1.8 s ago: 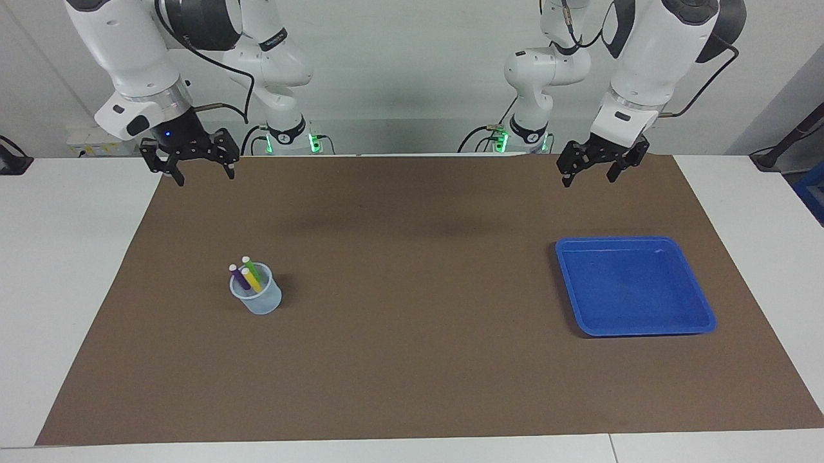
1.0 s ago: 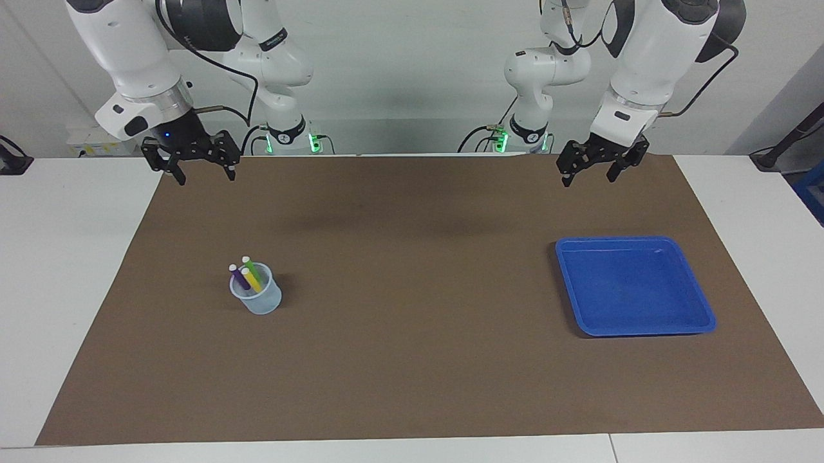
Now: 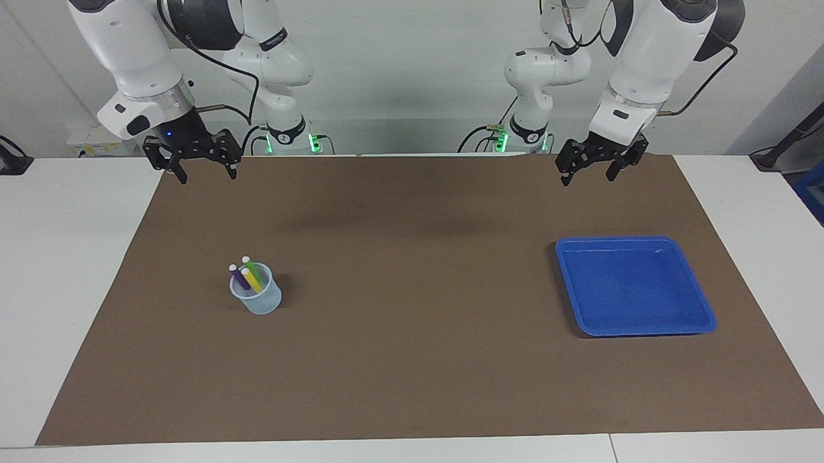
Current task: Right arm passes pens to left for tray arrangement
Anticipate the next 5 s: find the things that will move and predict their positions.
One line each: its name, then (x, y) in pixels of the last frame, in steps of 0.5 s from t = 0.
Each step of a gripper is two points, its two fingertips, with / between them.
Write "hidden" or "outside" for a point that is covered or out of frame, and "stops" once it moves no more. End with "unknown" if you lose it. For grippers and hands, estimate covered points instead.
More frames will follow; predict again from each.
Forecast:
robot's left gripper: (568, 183)/(609, 178) (565, 182)/(606, 178) (564, 182)/(605, 177) (559, 183)/(599, 176) (542, 186)/(577, 174) (525, 186)/(552, 169) (514, 195)/(531, 174) (491, 190)/(501, 167) (455, 186)/(462, 164) (428, 188)/(434, 168) (412, 194)/(416, 175)
robot's right gripper: (187, 180)/(233, 176) (188, 179)/(234, 175) (187, 177)/(233, 173) (193, 185)/(238, 178) (196, 199)/(240, 191) (212, 259)/(253, 250) (213, 265)/(255, 255) (235, 272)/(264, 265) (240, 275)/(261, 269) stops

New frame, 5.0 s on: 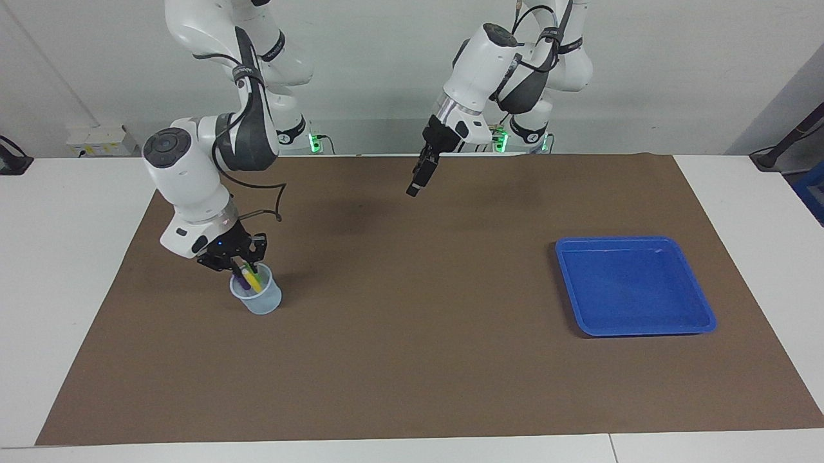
yellow pen: (257, 288) (257, 287) (257, 274) (257, 235) (283, 211) (342, 209) (374, 207) (380, 206) stops
robot's left gripper: (411, 194)/(416, 175) (409, 198)/(414, 179) (408, 197)/(413, 178) (408, 198)/(410, 179) (400, 199)/(399, 180) (393, 196)/(390, 176) (378, 207)/(371, 185) (379, 218)/(372, 197) (384, 219)/(379, 202) (383, 216)/(381, 211) (383, 216)/(381, 211)
robot's right gripper: (240, 274)/(255, 270) (244, 274)/(252, 271) (240, 267)/(248, 265) (224, 212)/(233, 210) (260, 194)/(268, 191) (330, 195)/(337, 194) (364, 191)/(371, 191) stops

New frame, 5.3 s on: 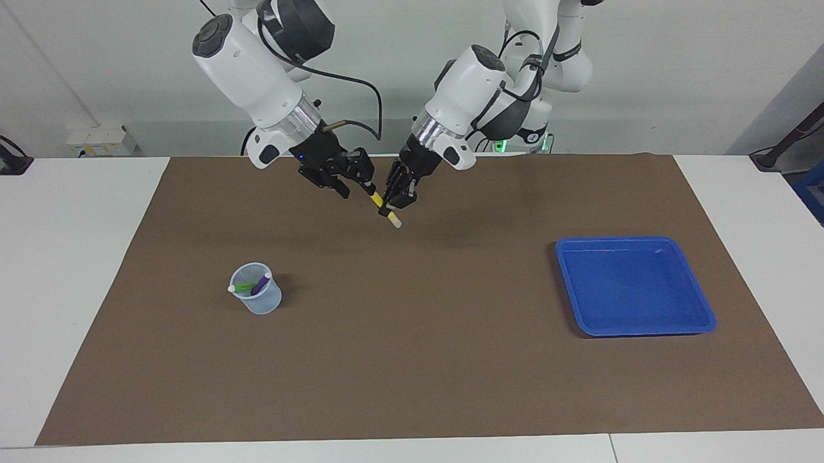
yellow pen: (384, 208) (425, 215) (475, 220) (546, 226) (612, 233) (652, 247) (681, 266) (676, 281) (678, 286) (673, 291) (671, 291)
robot's left gripper: (382, 215)/(381, 210) (423, 225)/(424, 220) (474, 229)/(477, 225) (544, 234)/(549, 231) (614, 237)/(621, 236) (652, 256)/(659, 255) (680, 271)/(687, 271) (674, 286)/(681, 286) (676, 291)/(683, 291) stops
robot's right gripper: (349, 195)/(372, 192) (281, 216)/(317, 208) (254, 253)/(290, 244) (252, 265)/(286, 256) (256, 268)/(283, 260) (257, 269)/(276, 263) (258, 272)/(276, 266) (259, 274)/(274, 269) stops

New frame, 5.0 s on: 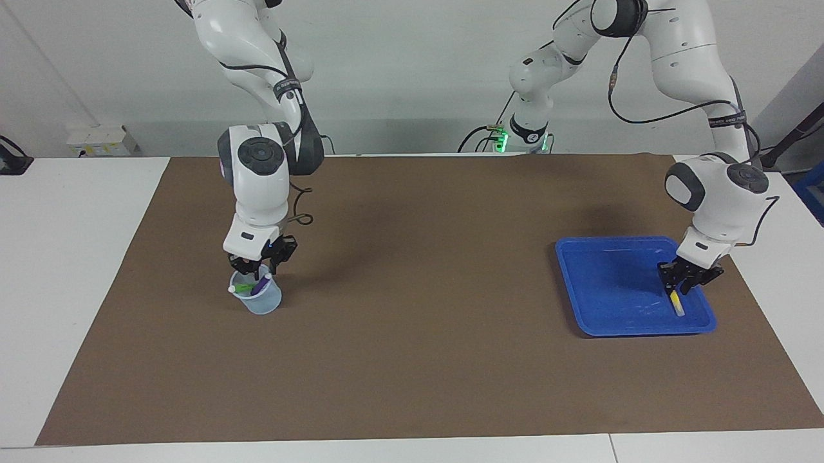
purple pen: (256, 291) (256, 291) (256, 291) (256, 290) (257, 287) (251, 274) (221, 238) (253, 223) (308, 218) (361, 214) (377, 212)
robot's left gripper: (671, 293)/(685, 293) (670, 292)/(684, 292) (649, 290)/(663, 287) (610, 284)/(626, 277) (555, 268)/(572, 256) (501, 249)/(518, 233) (454, 226)/(469, 207) (434, 222)/(444, 199) (418, 226)/(421, 198) (402, 222)/(395, 192) (393, 219)/(382, 190)
robot's right gripper: (256, 277)/(272, 272) (256, 278)/(271, 273) (259, 279)/(273, 275) (261, 279)/(272, 276) (261, 279)/(269, 277) (250, 267)/(259, 265) (212, 228)/(222, 226) (234, 210)/(243, 207) (289, 206)/(296, 206) (347, 203)/(353, 204) (364, 202)/(371, 203)

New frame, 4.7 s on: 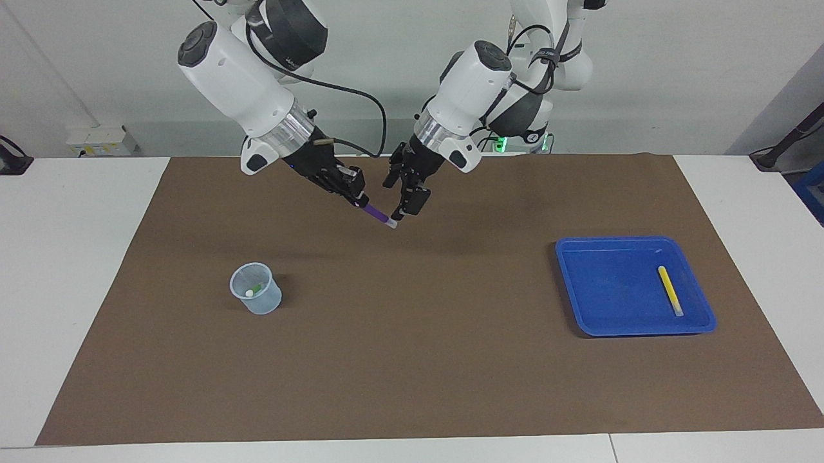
purple pen: (375, 213) (379, 211) (379, 211) (379, 212) (380, 212) (380, 212) (392, 216) (428, 225) (494, 236) (562, 240) (614, 254)
robot's left gripper: (396, 219)/(387, 189) (394, 223)/(380, 194) (394, 226)/(378, 200) (387, 227)/(372, 205) (382, 225)/(379, 220) (382, 225)/(378, 219) (388, 226)/(386, 221) (426, 237)/(426, 232) (495, 248)/(497, 243) (562, 251)/(566, 248) (618, 258)/(624, 257)
robot's right gripper: (358, 203)/(364, 203) (364, 202)/(370, 202) (364, 202)/(370, 203) (364, 202)/(370, 202) (364, 201)/(370, 202) (362, 201)/(371, 203) (322, 208)/(357, 207) (256, 246)/(298, 234) (238, 283)/(267, 272) (242, 290)/(261, 283) (245, 289)/(253, 286)

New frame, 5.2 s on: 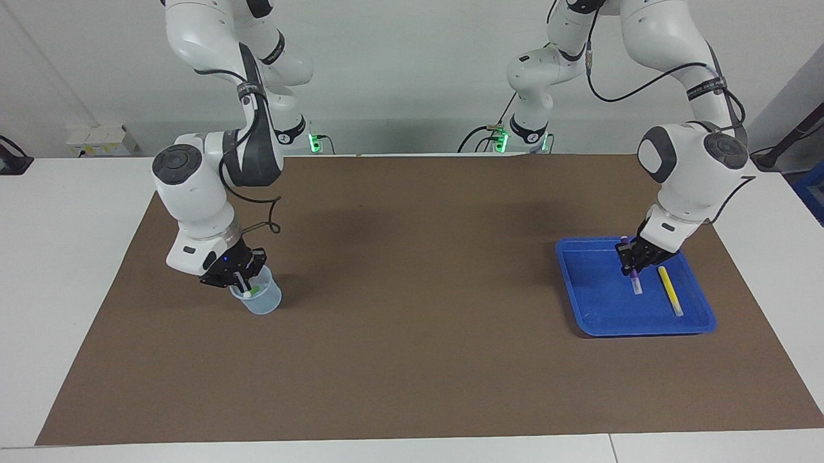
purple pen: (632, 265) (650, 282) (646, 285) (641, 288) stops
green pen: (257, 289) (257, 289) (257, 289) (257, 289) (257, 289) (255, 287) (248, 265) (260, 231) (322, 223) (376, 227) (391, 230)
robot's left gripper: (627, 273)/(634, 273) (647, 290)/(654, 289) (642, 293)/(648, 293) (640, 294)/(648, 293) (634, 293)/(655, 292) (637, 295)/(657, 293) (620, 290)/(638, 284) (570, 274)/(584, 261) (512, 266)/(522, 239) (457, 254)/(454, 222) (422, 246)/(407, 214)
robot's right gripper: (242, 289)/(248, 287) (239, 292)/(255, 287) (241, 296)/(257, 290) (241, 297)/(255, 291) (243, 295)/(251, 292) (243, 294)/(251, 291) (235, 268)/(243, 265) (245, 228)/(253, 226) (302, 223)/(309, 222) (363, 226)/(369, 226) (371, 228)/(378, 229)

